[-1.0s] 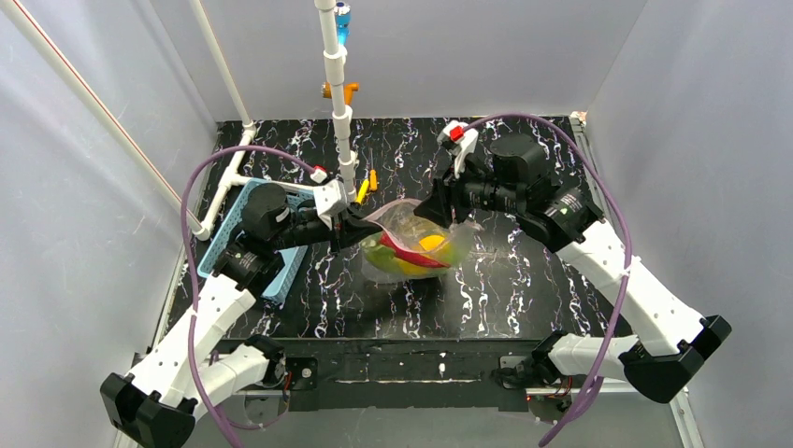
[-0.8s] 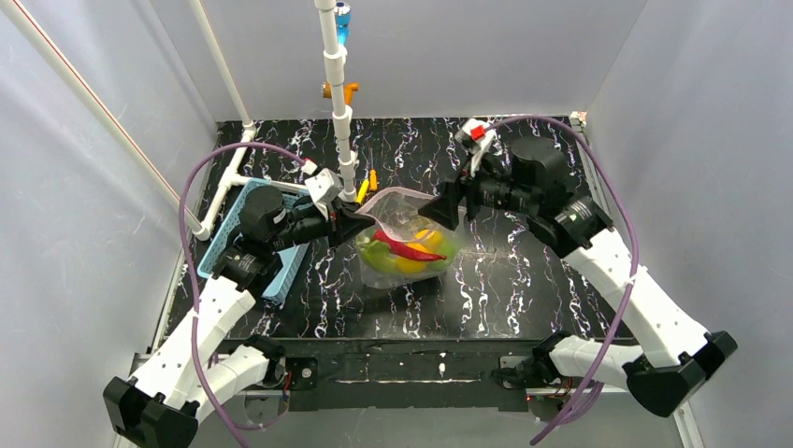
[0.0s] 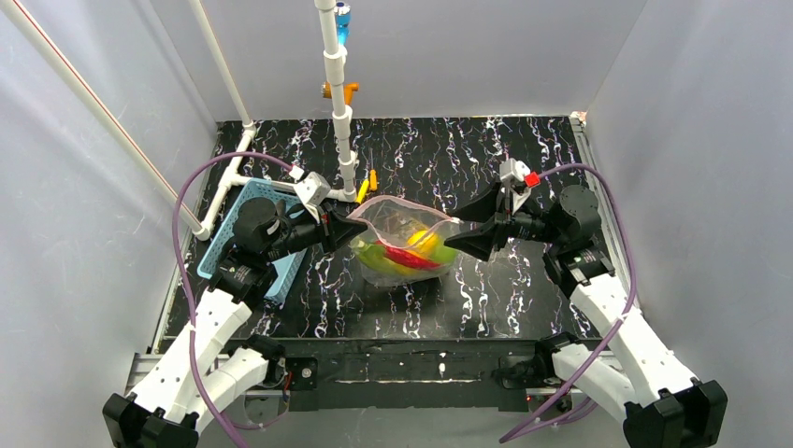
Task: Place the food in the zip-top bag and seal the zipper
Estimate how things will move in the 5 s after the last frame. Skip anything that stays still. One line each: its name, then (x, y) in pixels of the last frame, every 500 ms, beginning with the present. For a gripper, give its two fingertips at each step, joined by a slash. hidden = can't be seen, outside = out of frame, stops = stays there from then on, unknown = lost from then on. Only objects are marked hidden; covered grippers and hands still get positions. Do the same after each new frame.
robot's left gripper: (366, 224)/(366, 224) (365, 224)/(365, 224) (362, 221)/(362, 221) (360, 222)/(360, 222) (358, 213)/(369, 240) (436, 204)/(437, 238) (449, 204)/(449, 225) (452, 199)/(451, 225) (451, 207)/(450, 214) (450, 205)/(450, 215) (451, 205)/(451, 206)
robot's right gripper: (445, 240)/(448, 214) (443, 235)/(445, 218) (441, 232)/(444, 215) (443, 228)/(444, 223) (440, 220)/(440, 220) stops

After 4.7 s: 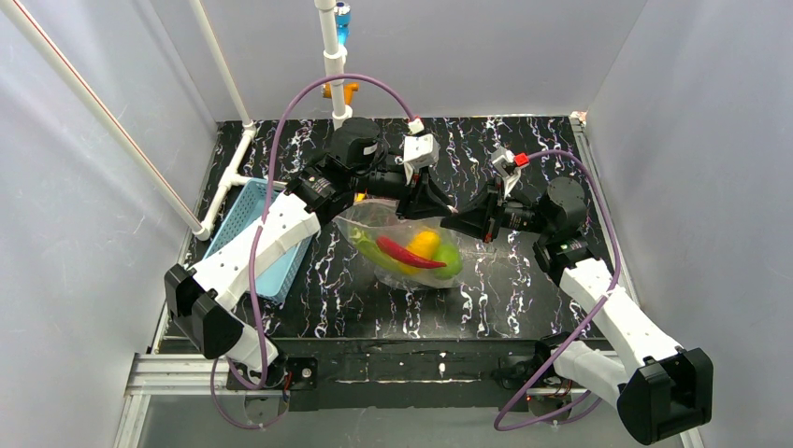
clear zip-top bag: (403, 244) (406, 247) (409, 244) (413, 246) (417, 244) (420, 244) (422, 239) (437, 217) (473, 221) (496, 223) (503, 223)
red chili pepper: (408, 255) (412, 254) (413, 250) (413, 251) (418, 250) (419, 250) (423, 243) (437, 224) (482, 223) (507, 224) (508, 225)
yellow toy fruit: (420, 251) (424, 251) (425, 249) (425, 249) (428, 249) (430, 249) (432, 244) (443, 228) (476, 229) (496, 231) (497, 231)
round green toy vegetable: (446, 260) (453, 259) (454, 255) (452, 250) (453, 249) (454, 248) (457, 247) (461, 245) (476, 251) (485, 255) (487, 256)
green and white celery stalk: (390, 259) (396, 260) (396, 261) (400, 266) (403, 266) (405, 266) (407, 259) (419, 231) (454, 226) (473, 225) (473, 226)
robot's left gripper: (451, 205)/(450, 212) (448, 203)/(448, 204) (424, 202)/(424, 202) (393, 221)/(393, 221) (371, 237)/(371, 237) (357, 244)/(357, 244) (351, 240)/(358, 250) (342, 231)/(355, 251) (336, 224)/(353, 247) (310, 216)/(337, 239) (251, 205)/(294, 225)
robot's right gripper: (441, 221)/(441, 221) (443, 217)/(443, 217) (445, 208)/(445, 208) (452, 202)/(452, 202) (457, 199)/(457, 199) (461, 198)/(461, 198) (466, 196)/(466, 196) (492, 187)/(492, 187) (545, 206)/(545, 206) (549, 212)/(572, 231) (562, 187)/(596, 211)

